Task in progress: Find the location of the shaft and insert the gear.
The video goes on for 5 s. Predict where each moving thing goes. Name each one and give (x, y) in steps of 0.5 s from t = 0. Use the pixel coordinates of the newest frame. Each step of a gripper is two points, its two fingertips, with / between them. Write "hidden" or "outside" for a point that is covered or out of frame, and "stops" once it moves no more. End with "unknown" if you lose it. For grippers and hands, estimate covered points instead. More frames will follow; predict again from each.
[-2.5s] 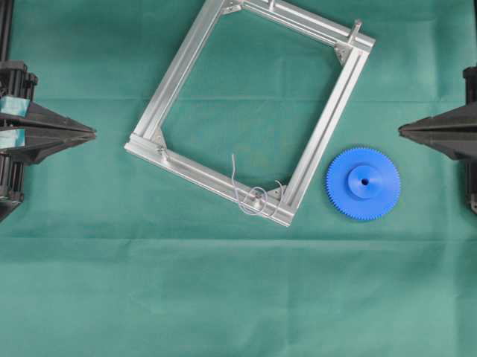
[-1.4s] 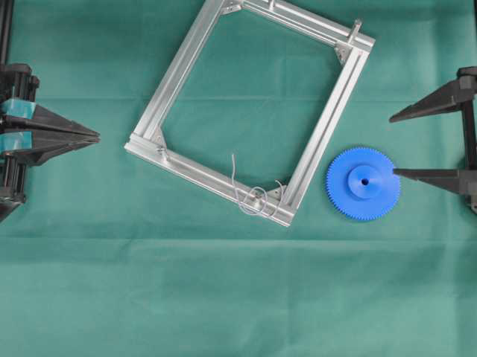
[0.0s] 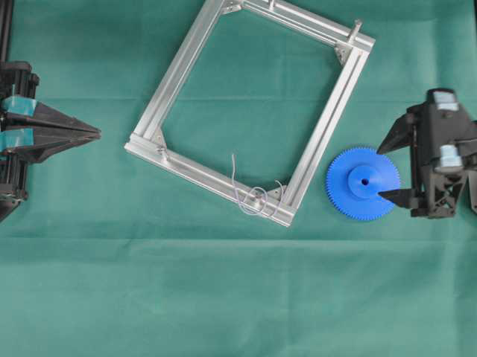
blue plastic gear: (363, 183) (363, 183) (363, 183) (363, 183) (363, 183) (364, 182) (366, 178) (365, 167) (356, 164) (300, 181) (275, 187)
robot's right gripper: (368, 195)/(374, 145) (360, 197)/(366, 150) (354, 197)/(361, 151) (352, 198)/(359, 153) (354, 198)/(361, 154) (355, 193)/(360, 159) (355, 190)/(360, 156) (356, 180)/(362, 142) (342, 179)/(348, 140) (284, 199)/(289, 158) (260, 197)/(264, 157)

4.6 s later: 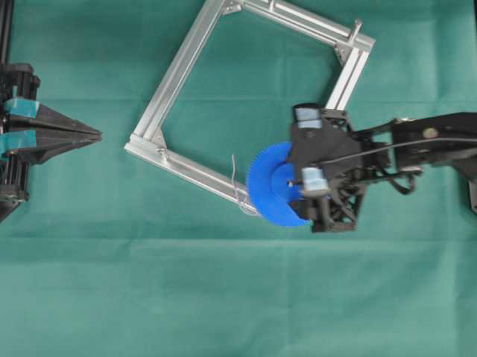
blue plastic gear: (288, 184) (271, 187) (263, 199) (256, 211) (250, 208) (254, 192) (265, 187) (265, 189) (258, 195) (255, 195) (254, 184)
robot's left gripper: (78, 139)/(78, 140) (80, 141)/(80, 142) (80, 141)/(80, 142) (80, 141)/(80, 142) (80, 141)/(80, 142) (81, 141)/(81, 142) (81, 141)/(81, 142) (80, 141)/(80, 142) (81, 141)/(81, 143) (81, 141)/(81, 142) (87, 143)/(87, 144)
robot's right gripper: (275, 197)/(279, 156) (260, 199)/(264, 159) (260, 205)/(264, 165) (250, 227)/(251, 187) (237, 220)/(237, 179) (247, 202)/(248, 162) (264, 196)/(268, 157) (257, 202)/(260, 162) (246, 207)/(248, 167) (246, 204)/(248, 164) (243, 194)/(246, 155)

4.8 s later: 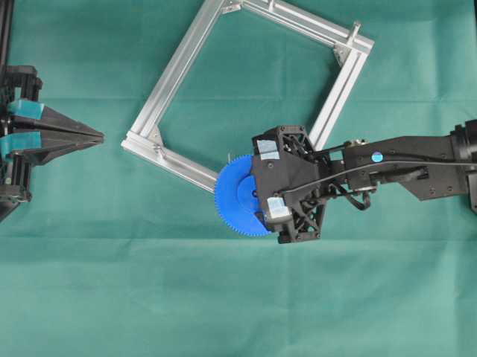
blue plastic gear: (254, 195) (253, 170) (252, 164) (250, 175) (248, 187) (248, 195) (250, 190) (252, 185) (252, 186) (259, 189) (259, 188)
robot's right gripper: (244, 200)/(247, 160) (241, 176)/(246, 137) (240, 177)/(246, 138) (238, 192)/(244, 153) (242, 202)/(248, 163) (245, 209)/(250, 170) (245, 201)/(251, 163) (251, 193)/(258, 156) stops

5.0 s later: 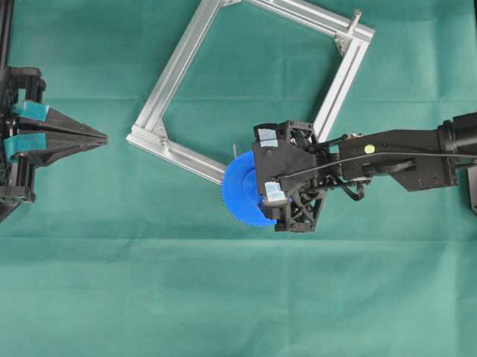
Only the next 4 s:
robot's right gripper: (250, 194)/(257, 158) (251, 196)/(258, 160) (251, 196)/(258, 160) (250, 200)/(259, 155) (254, 189)/(263, 139) (259, 179)/(268, 126) (291, 179)/(298, 124) (332, 183)/(335, 128) unknown

